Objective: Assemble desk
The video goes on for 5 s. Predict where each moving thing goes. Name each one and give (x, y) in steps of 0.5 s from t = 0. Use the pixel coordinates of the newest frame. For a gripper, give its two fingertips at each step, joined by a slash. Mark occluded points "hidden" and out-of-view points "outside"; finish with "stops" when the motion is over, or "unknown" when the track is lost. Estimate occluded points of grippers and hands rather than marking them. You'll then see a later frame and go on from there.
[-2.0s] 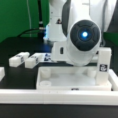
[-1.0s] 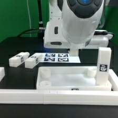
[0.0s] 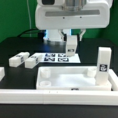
white desk leg: (71, 46) (71, 40) (69, 46) (55, 48) (56, 48) (46, 53) (45, 56) (47, 54) (44, 56) (44, 59) (45, 61)
gripper: (67, 40)/(76, 40) (66, 31)/(77, 30) (63, 33)/(74, 33) (51, 33)/(63, 33) (50, 35)/(61, 35) (40, 39)/(52, 40) (39, 42)/(51, 42) (41, 41)/(53, 40) (37, 42)/(49, 42) (37, 45)/(49, 45) (39, 48)/(51, 48)

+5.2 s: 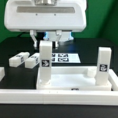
white desk leg: (46, 62) (45, 64) (45, 66) stops
gripper: (40, 48)/(51, 48) (40, 52)/(51, 52) (40, 53)/(51, 54) (33, 52)/(58, 53) (33, 41)/(60, 41) (32, 51)/(57, 50) (37, 55)/(62, 53) (35, 56)/(61, 54) (28, 56)/(55, 54) (34, 56)/(50, 55) (37, 56)/(48, 55)

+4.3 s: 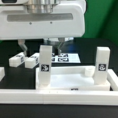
white desk leg: (45, 66) (45, 66) (44, 67) (45, 67) (47, 67) (48, 66) (47, 66) (48, 66) (48, 66) (47, 66) (49, 66)
white desk top: (73, 80) (75, 81) (77, 82) (79, 82) stops
white desk leg: (102, 66) (104, 68) (107, 69) (109, 70) (110, 69) stops
gripper: (31, 56)/(53, 55) (36, 56)/(48, 55) (37, 56)/(48, 56) (38, 55)/(46, 57) (40, 54)/(45, 57) (43, 53)/(44, 57) (43, 52)/(47, 60) (41, 55)/(58, 60) (39, 56)/(61, 59) (36, 58)/(62, 57) (43, 58)/(54, 57)

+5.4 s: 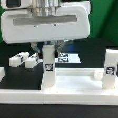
white desk top: (80, 82) (80, 82) (80, 82) (80, 82) (80, 82) (80, 82) (80, 82) (79, 82) (78, 82) (78, 82) (79, 82)
white desk leg: (110, 69) (110, 69) (110, 69) (110, 69) (110, 69) (110, 69) (110, 69) (110, 69) (108, 70) (108, 69) (109, 69)
gripper: (43, 58)/(54, 57) (41, 58)/(52, 58) (41, 57)/(48, 59) (42, 56)/(45, 60) (40, 55)/(53, 62) (39, 57)/(61, 60) (37, 59)/(62, 59) (36, 59)/(60, 57) (42, 59)/(53, 58) (42, 59)/(54, 59) (43, 58)/(53, 60)

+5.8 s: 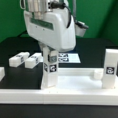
gripper: (46, 58)/(51, 61) (42, 57)/(57, 63) (42, 58)/(64, 62) (41, 59)/(66, 60) (38, 60)/(63, 58) (44, 60)/(57, 59) (44, 60)/(55, 59) (43, 59)/(53, 60) (44, 59)/(51, 61) (44, 58)/(51, 61) (40, 58)/(60, 62)

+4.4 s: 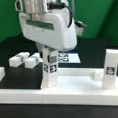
gripper: (45, 59)/(51, 61) (40, 58)/(59, 62) (39, 60)/(63, 61) (37, 61)/(62, 59) (37, 62)/(59, 58) (43, 61)/(53, 59) (43, 60)/(54, 60) (43, 60)/(54, 61) (45, 60)/(53, 62) (47, 59)/(52, 62) (50, 59)/(52, 63)

